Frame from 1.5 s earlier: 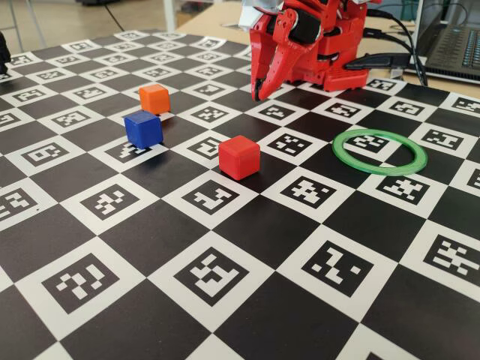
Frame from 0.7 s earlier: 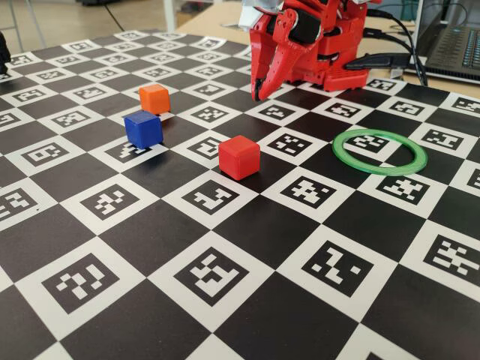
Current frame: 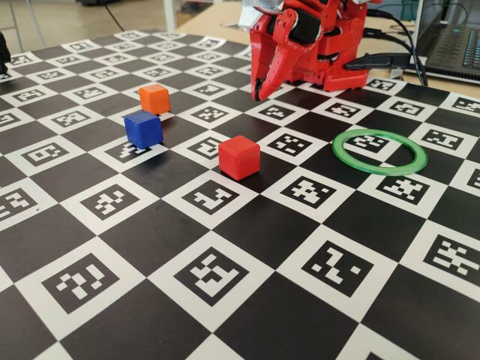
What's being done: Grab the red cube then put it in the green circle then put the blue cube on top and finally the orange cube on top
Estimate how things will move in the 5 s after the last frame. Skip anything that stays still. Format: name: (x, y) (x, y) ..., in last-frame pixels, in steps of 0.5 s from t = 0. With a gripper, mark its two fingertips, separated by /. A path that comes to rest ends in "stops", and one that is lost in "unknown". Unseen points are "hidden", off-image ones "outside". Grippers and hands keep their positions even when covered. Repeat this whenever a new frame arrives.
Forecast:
red robot gripper: (261, 100)/(255, 100) (261, 100)/(255, 100) (261, 100)/(255, 100) (261, 100)/(255, 100) (259, 99)/(253, 100) (259, 42)/(254, 43) outside outside outside (182, 88)/(269, 79) (194, 127)/(268, 108)

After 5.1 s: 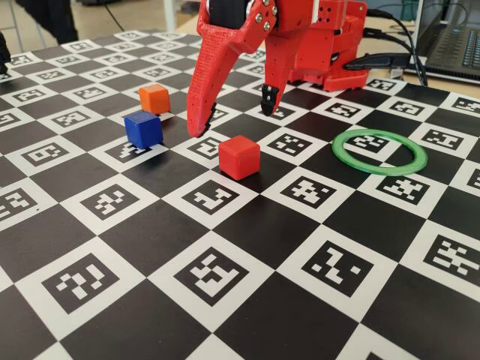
red cube: (239, 157) (239, 157) (239, 157) (239, 157) (239, 157) (239, 157) (237, 157) (232, 154) (236, 121) (253, 41) (305, 10)
red robot gripper: (197, 137)/(268, 115) (195, 155)/(266, 129) (194, 173)/(265, 144) (192, 187)/(263, 156) (184, 186)/(260, 159) (179, 183)/(258, 159) (183, 180)/(254, 159) (201, 175)/(248, 157) (219, 140)/(250, 124) (236, 60)/(266, 47) (288, 28)/(315, 17)

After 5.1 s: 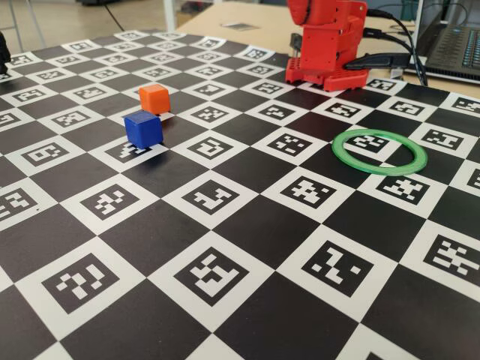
red cube: (317, 6) (355, 35) (393, 63) (403, 88) (395, 109) (390, 121) (385, 125) (381, 130) (379, 134) stops
red robot gripper: (300, 24)/(326, 13) (341, 54)/(361, 42) (383, 83)/(396, 70) (394, 108)/(405, 93) (385, 129)/(396, 114) (378, 141)/(391, 125) (373, 145)/(388, 129) (370, 149)/(384, 133) (368, 153)/(383, 136) (365, 155)/(382, 138) (364, 156)/(384, 138)

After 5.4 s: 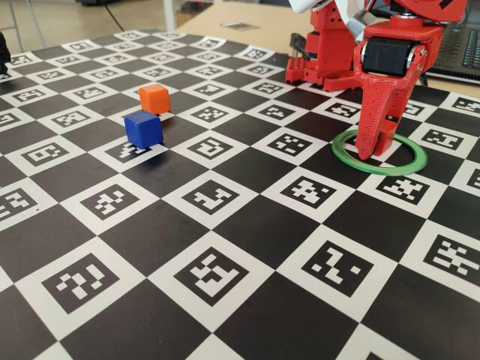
red robot gripper: (364, 159)/(387, 138) (361, 155)/(387, 130) (305, 95)/(342, 79) (249, 35)/(296, 29) (179, 44)/(241, 36) (106, 70)/(183, 57) (86, 111)/(165, 93) (90, 144)/(168, 122) (91, 152)/(168, 130) (91, 153)/(168, 132) (97, 156)/(168, 134)

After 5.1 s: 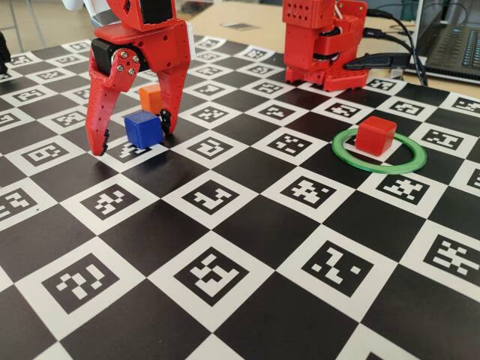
blue cube: (143, 129) (144, 129) (146, 128) (151, 126) (178, 59) (258, 19) (356, 14) (399, 38) (396, 62) (384, 80) (378, 93)
red robot gripper: (98, 156)/(168, 134) (115, 151)/(164, 134) (130, 147)/(162, 133) (136, 145)/(168, 130) (161, 77)/(196, 66) (241, 36)/(273, 25) (340, 33)/(364, 20) (385, 59)/(403, 44) (384, 84)/(400, 68) (372, 100)/(389, 84) (365, 112)/(384, 96)

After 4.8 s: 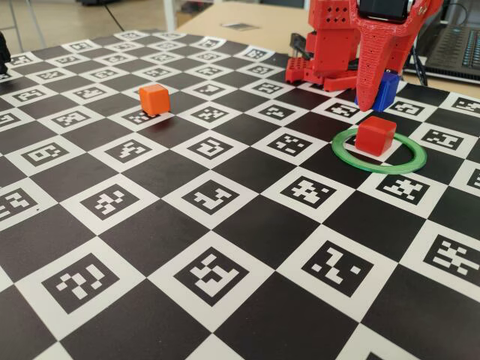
blue cube: (377, 91) (380, 96) (382, 101) (383, 105) (386, 106) (387, 108) (384, 109) stops
red robot gripper: (365, 110)/(383, 94) (367, 115)/(385, 98) (369, 121)/(388, 103) (370, 124)/(389, 107) (373, 126)/(391, 109) (374, 127)/(392, 110) (371, 127)/(390, 110) (368, 128)/(389, 110) (364, 131)/(391, 106) (366, 102)/(394, 81) (347, 39)/(381, 34)

